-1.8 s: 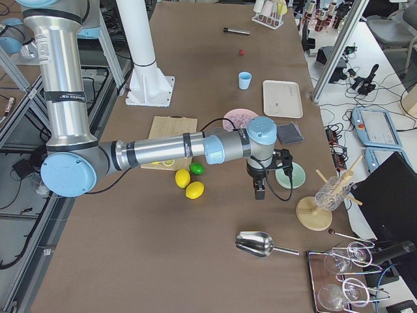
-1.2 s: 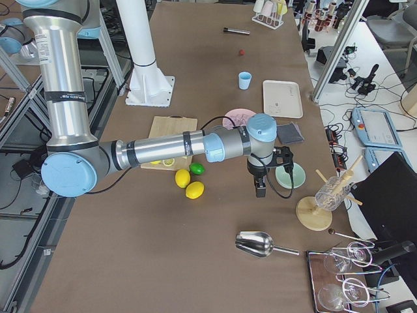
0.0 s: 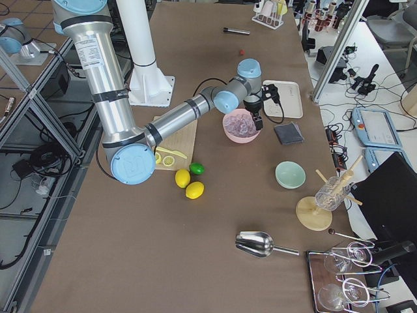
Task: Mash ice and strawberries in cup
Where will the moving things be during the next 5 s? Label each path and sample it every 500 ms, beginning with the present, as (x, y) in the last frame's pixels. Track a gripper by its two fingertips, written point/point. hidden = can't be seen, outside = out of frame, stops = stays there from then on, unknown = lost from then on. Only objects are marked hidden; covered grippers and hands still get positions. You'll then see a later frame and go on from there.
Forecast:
robot's right gripper: (253, 114)/(258, 129) (244, 107)/(250, 119) (241, 113)/(249, 123) (242, 116)/(251, 126) (243, 120)/(253, 129) (241, 122)/(251, 132) (240, 124)/(248, 132) (240, 125)/(247, 132) (241, 126)/(245, 130) stops

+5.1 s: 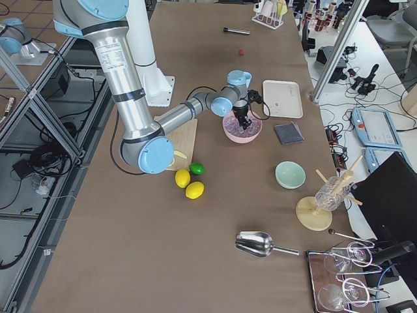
clear ice cube: (249, 127) (250, 127) (250, 127) (251, 127) (250, 126) (250, 124) (249, 105) (249, 87) (248, 77) (246, 75) (245, 74)
robot's right gripper: (242, 125)/(245, 129) (242, 123)/(249, 130) (243, 121)/(250, 128) (244, 122)/(250, 128) (245, 124)/(248, 127) (246, 123)/(248, 125) (249, 107)/(251, 109) (250, 83)/(251, 85) (245, 74)/(245, 76) stops

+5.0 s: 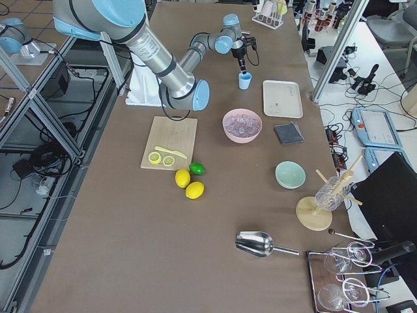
robot's right gripper: (244, 72)/(245, 74) (244, 72)/(245, 75) (245, 74)/(246, 76) (247, 70)/(248, 76) (252, 68)/(255, 75) (247, 97)/(252, 104) (241, 119)/(247, 125) (240, 122)/(246, 128) (241, 124)/(246, 130) (239, 126)/(244, 132) (238, 129)/(243, 133)

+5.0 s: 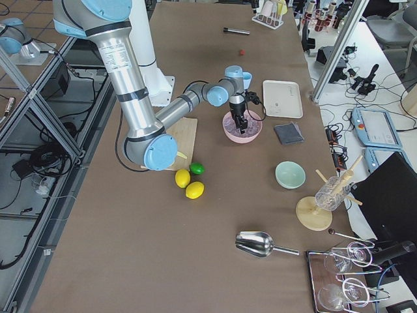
clear ice cube: (244, 132) (246, 123) (248, 115) (249, 97) (248, 79) (246, 77) (243, 76) (242, 75) (244, 76) stops
robot's right gripper: (238, 128)/(243, 133) (239, 129)/(242, 132) (244, 117)/(246, 119) (251, 93)/(252, 96) (247, 77)/(247, 79) (241, 75)/(242, 77) (241, 72)/(242, 75) (242, 72)/(242, 75) (244, 73)/(244, 76) (245, 74)/(245, 76) (246, 70)/(247, 76)

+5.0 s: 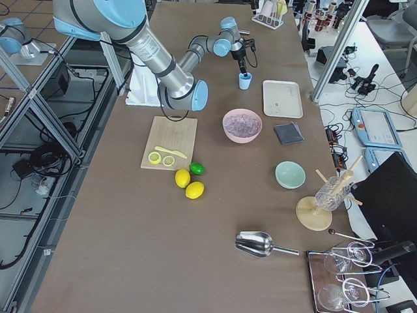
robot's right gripper: (246, 71)/(246, 76) (251, 70)/(252, 78) (249, 90)/(254, 99) (245, 110)/(252, 119) (242, 118)/(249, 127) (239, 118)/(246, 127) (237, 117)/(244, 127) (237, 118)/(244, 127) (238, 119)/(243, 126) stops

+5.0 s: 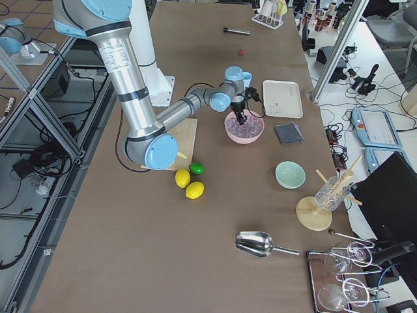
clear ice cube: (242, 124) (245, 116) (248, 108) (247, 92) (247, 76) (245, 70) (244, 72) (245, 73) (245, 73) hidden hidden
robot's left gripper: (258, 10)/(256, 15) (258, 10)/(256, 15) (258, 10)/(255, 15) (257, 11)/(255, 16) (256, 14)/(254, 19) (256, 19)/(252, 24) (256, 20)/(252, 25) (255, 20)/(252, 25) (256, 20)/(252, 24) (256, 23)/(252, 27) (254, 35)/(249, 39)
robot's right gripper: (240, 122)/(241, 124) (240, 120)/(242, 123) (246, 106)/(248, 109) (248, 83)/(249, 86) (247, 69)/(248, 71) (244, 68)/(244, 70) (244, 70)/(245, 72) (245, 70)/(245, 72) (245, 70)/(245, 74) (247, 69)/(250, 79) (258, 95)/(265, 108)

